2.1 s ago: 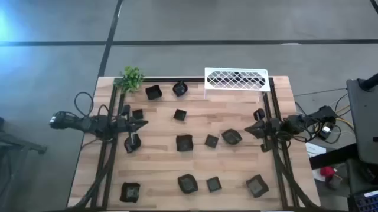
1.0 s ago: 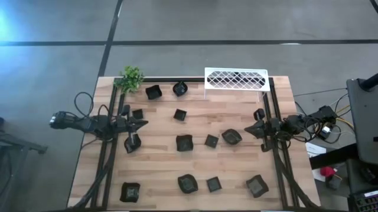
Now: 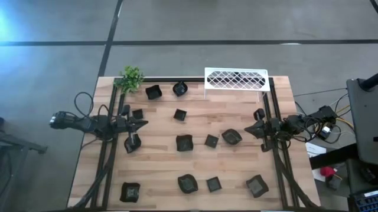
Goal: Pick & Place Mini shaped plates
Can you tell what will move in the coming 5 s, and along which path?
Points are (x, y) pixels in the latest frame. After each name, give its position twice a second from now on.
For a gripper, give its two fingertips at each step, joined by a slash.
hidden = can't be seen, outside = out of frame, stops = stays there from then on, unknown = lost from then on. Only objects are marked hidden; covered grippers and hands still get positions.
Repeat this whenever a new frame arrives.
robot's right gripper: (244, 130)/(244, 130) (244, 130)/(244, 130) (245, 129)/(245, 129) (248, 123)/(248, 123) (252, 115)/(252, 115) (245, 107)/(245, 107) (237, 114)/(237, 114) (232, 124)/(232, 124) (233, 125)/(233, 125) (232, 127)/(235, 126) (233, 130)/(236, 129)

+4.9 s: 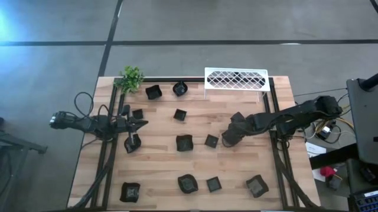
black wavy mini dish: (232, 137) (232, 137) (232, 137) (231, 133) (233, 120) (242, 97) (249, 83) (255, 77) (255, 78) stops
robot's right gripper: (233, 130)/(235, 129) (234, 133)/(236, 131) (235, 134)/(236, 133) (234, 132)/(234, 132) (239, 118)/(239, 118) (247, 93)/(247, 93) (262, 79)/(262, 79) stops

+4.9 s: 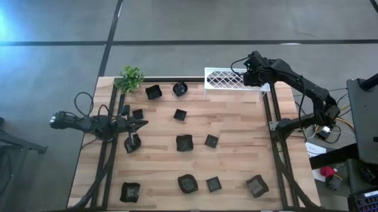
robot's left gripper: (149, 123)/(149, 123) (149, 123)/(149, 123) (149, 123)/(149, 123) (149, 123)/(149, 123) (149, 123)/(149, 123) (152, 124)/(152, 124) (160, 128)/(160, 128) (164, 137)/(164, 137) stops
robot's right gripper: (261, 78)/(261, 78) (260, 78)/(262, 77) (258, 75)/(258, 75) (241, 93)/(241, 93) (226, 118)/(226, 118) (223, 127)/(223, 127) (223, 128)/(223, 128) (222, 129)/(222, 129) (218, 133)/(218, 133) (215, 136)/(217, 133) (213, 135)/(215, 133)

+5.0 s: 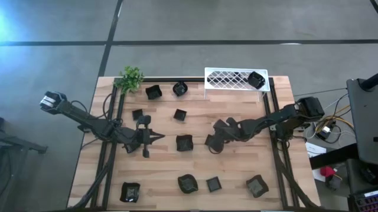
small black square dish: (211, 141) (211, 141) (211, 141) (211, 140) (211, 140) (210, 140) (214, 118) (219, 97) (229, 80) (234, 78) (235, 78)
robot's right gripper: (213, 135)/(215, 133) (213, 137)/(215, 135) (214, 139)/(215, 137) (215, 140)/(216, 139) (215, 140)/(215, 140) (214, 137)/(214, 137) (215, 122)/(215, 122) (225, 95)/(225, 95) (234, 79)/(234, 79) (240, 79)/(240, 79) (239, 80)/(239, 80)

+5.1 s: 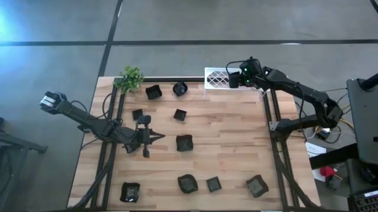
robot's left gripper: (165, 136)/(165, 136) (165, 136)/(165, 136) (165, 136)/(165, 136) (165, 136)/(165, 136) (165, 136)/(165, 136) (165, 136)/(165, 136) (165, 136)/(165, 136) (164, 130)/(164, 130) (165, 132)/(165, 132) (173, 135)/(173, 135) (180, 133)/(181, 136)
robot's right gripper: (239, 80)/(239, 80) (240, 81)/(240, 81) (240, 81)/(240, 81) (240, 81)/(241, 81) (238, 81)/(241, 81) (237, 77)/(239, 77) (232, 79)/(235, 78) (225, 90)/(226, 88) (219, 111)/(220, 108) (217, 125)/(218, 122) (218, 130)/(219, 127)

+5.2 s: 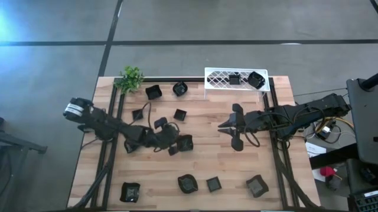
black wavy mini dish: (184, 143) (184, 143) (184, 143) (184, 143) (184, 142) (188, 128) (192, 117) (193, 112) stops
robot's left gripper: (180, 132)/(181, 135) (179, 133)/(180, 136) (179, 134)/(180, 137) (180, 135)/(180, 138) (179, 138)/(180, 140) (183, 127)/(183, 127) (186, 112)/(186, 112) (187, 108)/(187, 108) stops
robot's right gripper: (218, 130)/(219, 127) (218, 130)/(219, 127) (218, 130)/(218, 127) (218, 130)/(218, 127) (218, 130)/(218, 127) (217, 129)/(217, 126) (215, 124)/(215, 121) (203, 118)/(204, 114) (199, 114)/(200, 110) stops

